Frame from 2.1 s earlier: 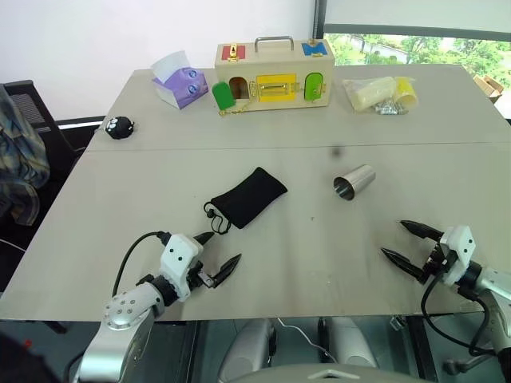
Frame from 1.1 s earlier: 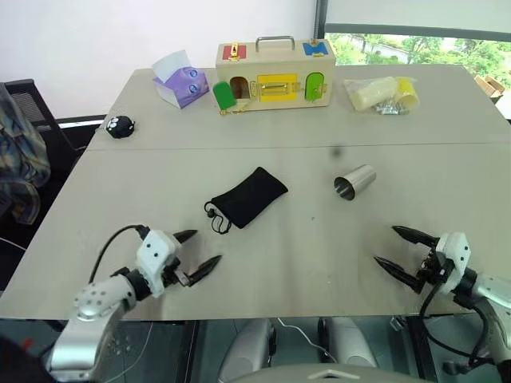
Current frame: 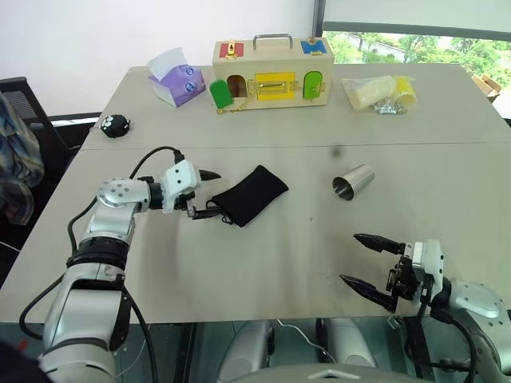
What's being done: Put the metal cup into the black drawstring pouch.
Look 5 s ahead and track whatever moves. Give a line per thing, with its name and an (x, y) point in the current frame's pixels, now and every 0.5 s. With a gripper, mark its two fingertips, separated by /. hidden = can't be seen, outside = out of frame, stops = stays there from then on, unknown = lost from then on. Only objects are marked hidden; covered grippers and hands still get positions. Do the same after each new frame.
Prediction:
black drawstring pouch: (249, 195) (252, 193) (255, 189) (261, 185) (273, 169) (274, 155) (270, 148) (292, 152) (290, 144) (289, 140) (288, 144)
metal cup: (354, 182) (354, 182) (354, 182) (354, 182) (354, 182) (356, 181) (359, 179) (296, 161) (304, 165) (302, 149) hidden
left gripper: (222, 176)/(225, 210) (228, 183)/(229, 210) (234, 184)/(233, 203) (240, 185)/(239, 192) (257, 163)/(258, 168) (266, 148)/(268, 153) (270, 141)/(271, 147) (287, 148)/(288, 154) (291, 146)/(291, 151) (292, 150)/(293, 155) (297, 152)/(298, 156)
right gripper: (353, 235)/(339, 274) (353, 234)/(339, 273) (354, 232)/(339, 270) (356, 225)/(339, 262) (370, 197)/(342, 217) (375, 184)/(351, 192) (370, 181)/(363, 186) (313, 156)/(308, 168) (321, 163)/(315, 172) (312, 146)/(307, 153) (305, 146)/(301, 154)

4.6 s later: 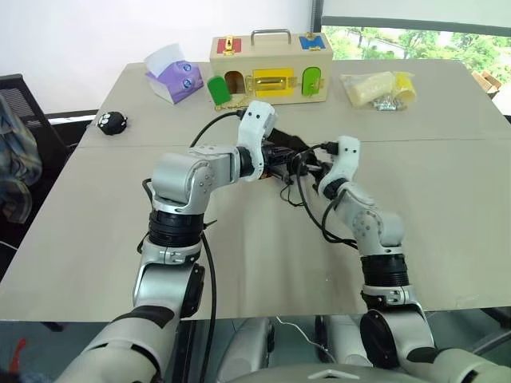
black drawstring pouch: (283, 147) (289, 143) (294, 140) (297, 137) (297, 143) (300, 143) (300, 146) (299, 145) (306, 141) (321, 134) (321, 134)
left gripper: (294, 151)/(295, 156) (298, 152)/(299, 157) (303, 153)/(303, 158) (293, 139)/(294, 144) (297, 129)/(298, 133) (298, 123)/(300, 127) (296, 127)/(298, 131) (290, 127)/(292, 131) (294, 107)/(297, 110) (306, 62)/(312, 61) (304, 75)/(330, 81)
right gripper: (303, 152)/(299, 159) (305, 145)/(301, 153) (307, 139)/(303, 148) (298, 157)/(292, 163) (294, 177)/(285, 182) (286, 176)/(271, 185) (286, 174)/(274, 180) (309, 172)/(305, 174) (335, 128)/(331, 131) (359, 33)/(352, 34) (345, 3)/(339, 5)

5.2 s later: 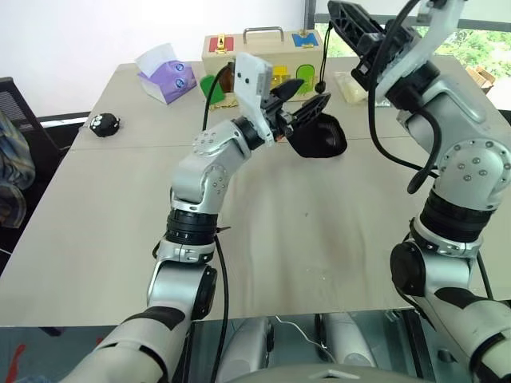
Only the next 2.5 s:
black drawstring pouch: (318, 136) (311, 147) (317, 165) (322, 184) (324, 188) (326, 189)
left gripper: (304, 80)/(331, 93) (326, 80)/(334, 83) (323, 95)/(337, 105) (320, 110)/(340, 128) (273, 167)/(294, 185) (226, 222)/(247, 239)
right gripper: (335, 1)/(328, 2) (319, 6)/(314, 9) (361, 3)/(354, 5) (404, 1)/(394, 1) (401, 114)/(395, 116) (389, 230)/(386, 235)

